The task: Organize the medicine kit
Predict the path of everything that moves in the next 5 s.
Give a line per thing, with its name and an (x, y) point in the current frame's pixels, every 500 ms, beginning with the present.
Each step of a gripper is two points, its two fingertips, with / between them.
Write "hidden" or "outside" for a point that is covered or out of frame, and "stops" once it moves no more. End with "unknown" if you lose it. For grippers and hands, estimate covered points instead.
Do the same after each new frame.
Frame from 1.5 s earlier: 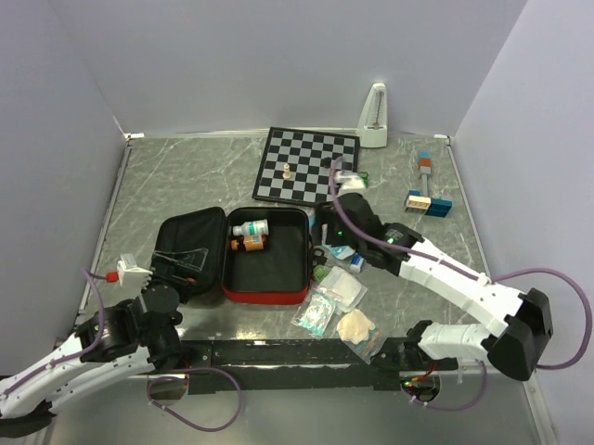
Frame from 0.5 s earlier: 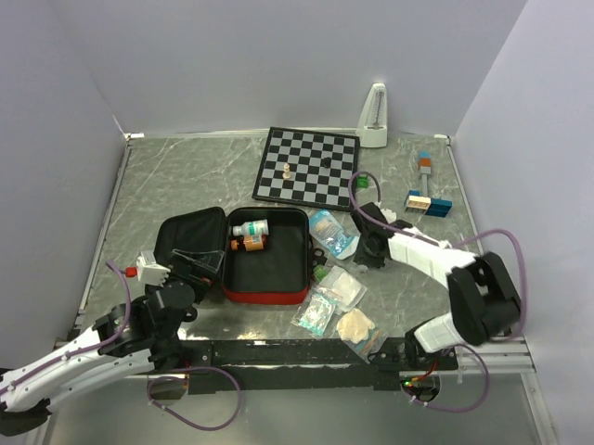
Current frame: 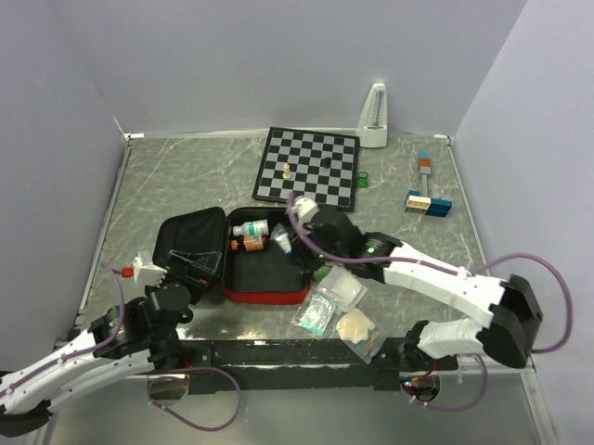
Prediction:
white and blue bandage roll: (282, 240) (262, 246) (246, 253) (252, 262) (251, 261) (252, 260) stops
robot's left gripper: (206, 274)/(218, 253) (194, 272)/(201, 253) (187, 274)/(194, 254) (187, 272)/(195, 253) (191, 271)/(200, 251) (193, 272)/(204, 252) (195, 271)/(205, 251) (200, 271)/(211, 251) (216, 273)/(231, 255) (222, 272)/(237, 254) (222, 272)/(237, 254)
robot's right gripper: (292, 259)/(298, 254) (262, 255)/(263, 252) (262, 263)/(264, 254) (259, 258)/(269, 237) (272, 277)/(272, 277) (265, 267)/(265, 267) (273, 245)/(275, 243) (338, 242)/(359, 244) (346, 262)/(364, 267) (343, 276)/(354, 278) (351, 275)/(351, 275)

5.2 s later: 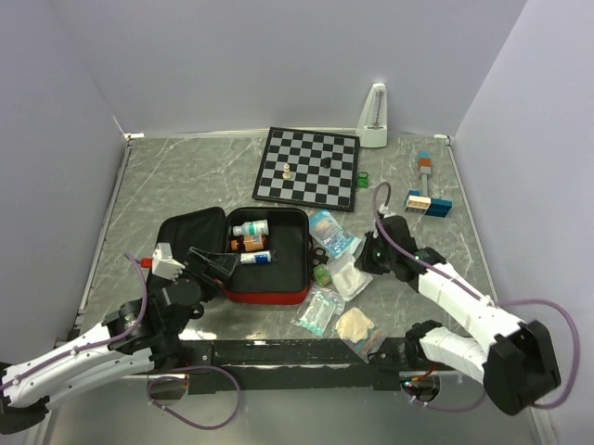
white gauze packet: (350, 274) (303, 267) (265, 264) (254, 274) (256, 276) (258, 277) (258, 277) (251, 276) stops
robot's left gripper: (221, 273)/(236, 255) (208, 271)/(221, 252) (196, 273)/(208, 253) stops
robot's right gripper: (355, 264)/(355, 264) (294, 245)/(294, 245) (265, 249)/(265, 249) (251, 263)/(251, 263) (242, 277)/(255, 267) (246, 257)/(260, 247) (285, 268)/(288, 265) (274, 288)/(278, 284) (266, 284)/(281, 271) (316, 260)/(338, 254) (319, 281)/(340, 277)

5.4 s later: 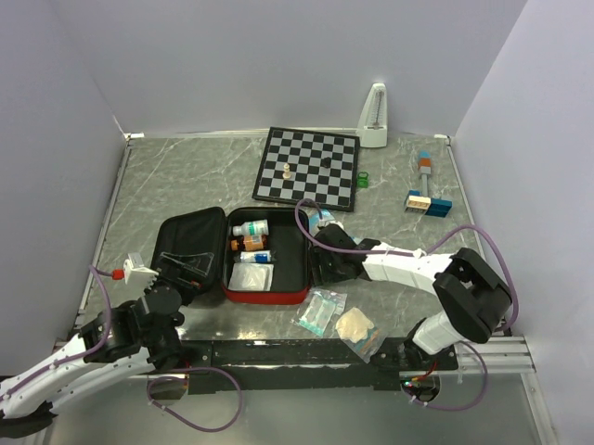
light blue pouch: (333, 235) (333, 235) (333, 235) (333, 235) (333, 235) (333, 235) (333, 235) (332, 235) (331, 230) (331, 221) (319, 223)
robot's left gripper: (198, 274)/(210, 254) (198, 275)/(211, 254) (201, 274)/(214, 254) (199, 276)/(212, 256) (196, 277)/(209, 257) (198, 276)/(210, 256) (202, 276)/(215, 257) (203, 277)/(216, 257) (206, 277)/(220, 258) stops
robot's right gripper: (316, 280)/(336, 276) (326, 279)/(338, 277) (303, 258)/(314, 252) (267, 275)/(274, 265) (255, 275)/(270, 252) (334, 205)/(356, 206) (343, 225)/(361, 230) (345, 237)/(357, 242) (342, 238)/(353, 243) (344, 242)/(344, 242) (326, 233)/(326, 233)

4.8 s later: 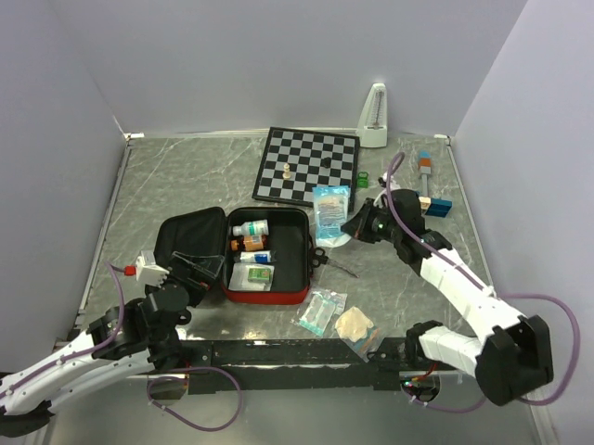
light blue pouch: (331, 215) (292, 243) (288, 238) (287, 252) stops
robot's left gripper: (208, 277)/(221, 257) (211, 278)/(225, 258) (209, 281)/(223, 261) (208, 281)/(221, 260) (208, 281)/(222, 260) (210, 278)/(224, 258) (225, 271)/(246, 255) (243, 259)/(267, 246) (249, 259)/(274, 248) (253, 261)/(278, 251) (254, 260)/(278, 250)
robot's right gripper: (342, 228)/(342, 228) (301, 257)/(301, 257) (299, 246)/(299, 246) (290, 241)/(293, 241) (288, 254)/(288, 254) (324, 227)/(342, 226) (355, 274)/(363, 275) (351, 272)/(355, 273) (340, 258)/(352, 260) (324, 263)/(344, 262) (333, 262)/(344, 262)

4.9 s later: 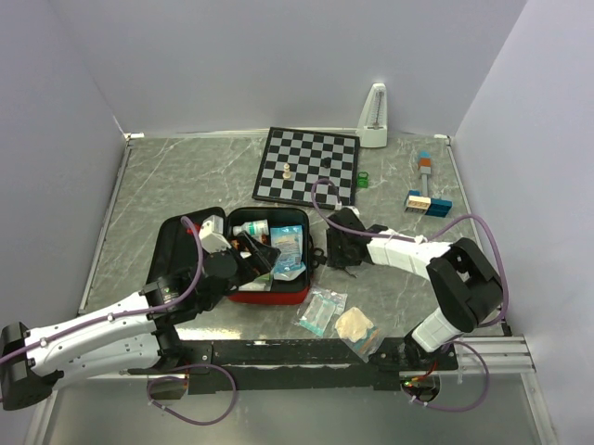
black-handled scissors: (332, 262) (333, 263) (333, 263) (334, 263) (334, 263) (338, 264) (343, 265) (348, 265) (353, 266) (359, 267) (364, 268)
robot's left gripper: (253, 261)/(278, 250) (265, 253)/(291, 245) (326, 250)/(339, 249) (339, 260)/(343, 260) (332, 262)/(337, 262) (329, 257)/(337, 256) (326, 259)/(340, 256) (328, 250)/(343, 245) (329, 244)/(343, 240) (323, 244)/(336, 240) (342, 266)/(355, 268)
robot's right gripper: (331, 263)/(344, 262) (339, 261)/(347, 262) (353, 263)/(360, 264) (359, 275)/(359, 275) (355, 273)/(355, 273) (355, 274)/(355, 274) (355, 275)/(355, 275) (353, 274)/(353, 274) (346, 271)/(346, 271) (360, 273)/(360, 273) (387, 253)/(388, 254)

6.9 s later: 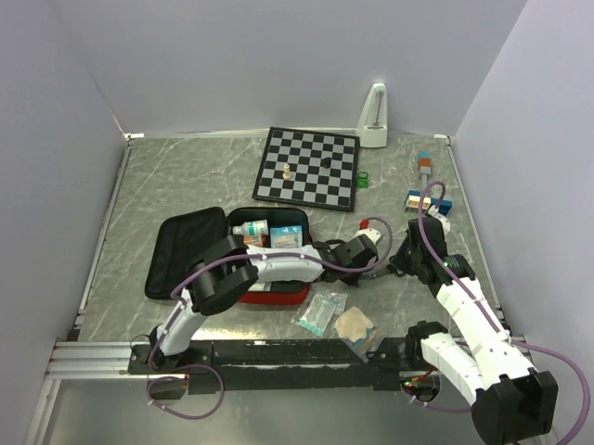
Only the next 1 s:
robot's left gripper: (353, 276)/(354, 276) (334, 272)/(335, 273) (361, 267)/(361, 267)

